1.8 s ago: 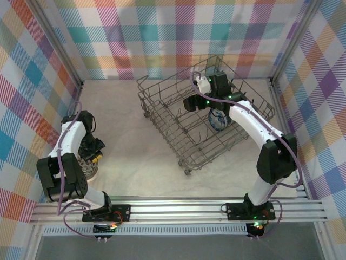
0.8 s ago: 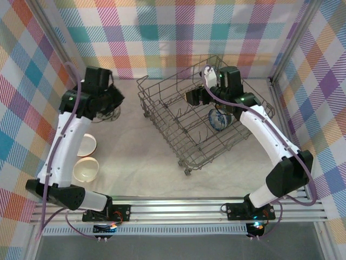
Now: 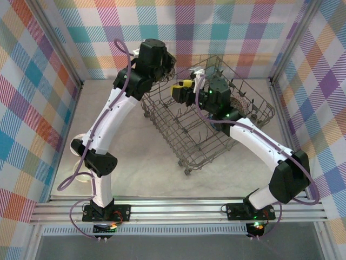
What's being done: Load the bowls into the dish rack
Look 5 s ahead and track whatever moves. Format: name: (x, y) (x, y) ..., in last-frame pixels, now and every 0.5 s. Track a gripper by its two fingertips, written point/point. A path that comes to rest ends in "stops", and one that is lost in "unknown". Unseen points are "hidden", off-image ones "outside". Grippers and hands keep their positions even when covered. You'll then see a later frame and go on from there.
black floral bowl with pink outside: (163, 70) (170, 70) (171, 70) (173, 70) (174, 70) (187, 71) (199, 80) (210, 98) (213, 109) (212, 112) (211, 114)
robot's left gripper: (170, 59)/(171, 58) (175, 61)/(176, 60) (175, 59)/(176, 58) (177, 60)/(179, 57) (178, 62)/(183, 55) (182, 64)/(192, 54) (143, 52)/(151, 42) (141, 68)/(150, 61) (136, 75)/(144, 69) stops
robot's right gripper: (172, 87)/(180, 83) (176, 76)/(182, 75) (178, 74)/(178, 74) (182, 72)/(182, 72) (183, 72)/(183, 72) (196, 75)/(196, 75) (216, 83)/(216, 83) (232, 105)/(232, 105) (230, 117)/(230, 117) (223, 115)/(223, 115) (218, 114)/(218, 114)

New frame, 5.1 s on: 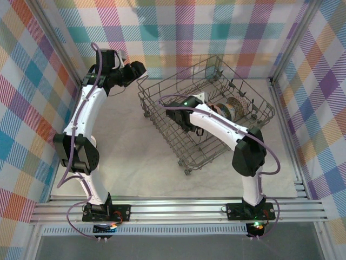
black floral bowl with pink outside: (211, 114) (210, 115) (210, 115) (210, 115) (210, 115) (206, 118) (203, 119) (209, 116) (214, 115) (213, 116) (210, 117)
robot's right gripper: (217, 113)/(217, 113) (215, 114)/(215, 114) (215, 115)/(215, 115) (215, 114)/(216, 114) (215, 114)/(215, 114) (208, 119)/(208, 119) (208, 119)/(208, 119) (217, 113)/(217, 113) (219, 113)/(219, 113) (216, 117)/(216, 117) (215, 116)/(215, 116)

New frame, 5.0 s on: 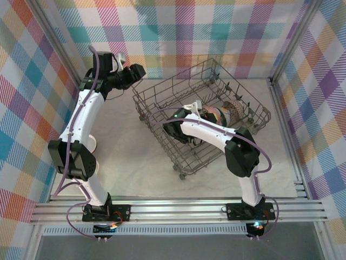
black floral bowl with pink outside: (210, 117) (204, 116) (201, 116) (202, 113) (212, 100) (211, 93) (213, 90) (217, 88) (221, 90) (225, 95) (228, 99)
grey wire dish rack: (200, 117) (197, 119) (197, 119) (197, 119) (197, 119) (197, 119) (198, 119) (207, 116) (215, 114) (218, 113) (222, 111)
blue and white bowl: (214, 123) (211, 125) (211, 125) (211, 125) (211, 125) (211, 125) (212, 125) (220, 122) (228, 120) (231, 118) (234, 117)
yellow patterned bowl with teal rim: (222, 118) (219, 120) (219, 120) (219, 120) (219, 120) (219, 120) (219, 120) (228, 117) (235, 114) (238, 113) (242, 111)
robot's left gripper: (136, 79)/(144, 72) (136, 79)/(144, 72) (136, 79)/(144, 73) (135, 80)/(144, 74) (118, 88)/(128, 85) (125, 140)/(130, 138) (149, 154)/(154, 153) (164, 157)/(168, 155) (177, 152)/(184, 149) (180, 150)/(187, 148) (181, 149)/(189, 147)
robot's right gripper: (215, 116)/(215, 116) (207, 113)/(207, 113) (206, 116)/(206, 116) (204, 110)/(204, 110) (218, 96)/(218, 96) (218, 85)/(218, 85) (224, 82)/(224, 82) (232, 82)/(232, 82) (232, 84)/(233, 84) (238, 85)/(238, 85) (244, 96)/(244, 96)

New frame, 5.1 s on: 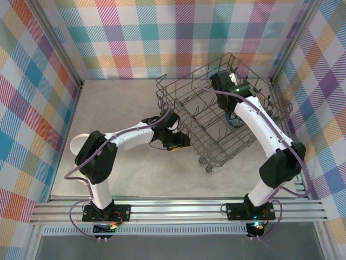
black floral bowl with pink outside: (229, 100) (226, 101) (224, 102) (221, 104) (219, 105) (218, 102) (219, 100) (229, 104) (233, 109) (232, 112) (231, 114)
robot's left gripper: (180, 148)/(189, 146) (179, 141)/(188, 140) (184, 103)/(192, 105) (199, 99)/(208, 101) (205, 101)/(211, 102) (210, 101)/(210, 101) (211, 100)/(212, 100) (201, 95)/(209, 94) (173, 85)/(183, 83) (171, 90)/(182, 90) (170, 91)/(181, 91)
robot's right gripper: (245, 97)/(245, 97) (247, 106)/(247, 106) (239, 94)/(239, 94) (235, 99)/(235, 99) (232, 98)/(232, 98) (229, 95)/(232, 94) (232, 92)/(232, 92) (241, 94)/(241, 94) (247, 106)/(247, 106) (240, 105)/(240, 105) (237, 107)/(237, 107)

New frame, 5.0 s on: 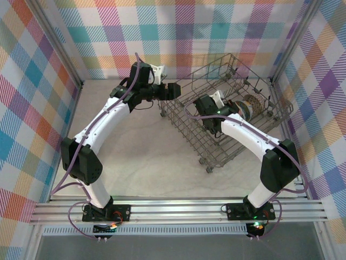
black floral bowl with pink outside: (231, 114) (231, 115) (232, 116) (230, 116) (227, 115) (226, 115) (225, 118) (223, 123) (223, 126) stops
robot's left gripper: (170, 91)/(181, 91) (169, 90)/(180, 90) (168, 90)/(179, 90) (168, 91)/(179, 91) (168, 93)/(178, 93) (168, 92)/(179, 92) (168, 92)/(179, 91) (168, 92)/(179, 91) (169, 91)/(179, 90) (168, 89)/(179, 88) (131, 91)/(145, 85)
robot's right gripper: (237, 107)/(237, 107) (239, 109)/(239, 109) (236, 110)/(237, 110) (234, 109)/(234, 109) (229, 106)/(229, 106) (228, 108)/(229, 106) (229, 111)/(231, 109) (231, 119)/(234, 116) (229, 122)/(237, 115) (223, 119)/(237, 109) (208, 102)/(227, 91)

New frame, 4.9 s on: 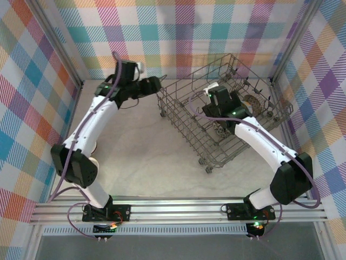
white bowl with orange outside: (83, 145) (83, 145) (83, 145) (84, 145) (84, 144) (83, 142) (80, 132) (100, 107) (126, 79) (147, 57) (149, 57)
robot's left gripper: (146, 89)/(158, 85) (85, 130)/(97, 120) (88, 138)/(99, 132) (90, 138)/(97, 134) (92, 138)/(95, 136) (93, 137)/(94, 137) (91, 127)/(92, 126) (120, 70)/(121, 70) (149, 46)/(149, 46) (152, 47)/(153, 47) (152, 45)/(152, 45)
robot's right gripper: (212, 106)/(230, 96) (194, 88)/(212, 77) (192, 94)/(210, 83) (192, 97)/(209, 86) (190, 99)/(208, 88) (190, 98)/(208, 88) (188, 98)/(206, 87) (178, 85)/(191, 77) (157, 79)/(166, 73) (161, 65)/(168, 62) (159, 77)/(168, 72)

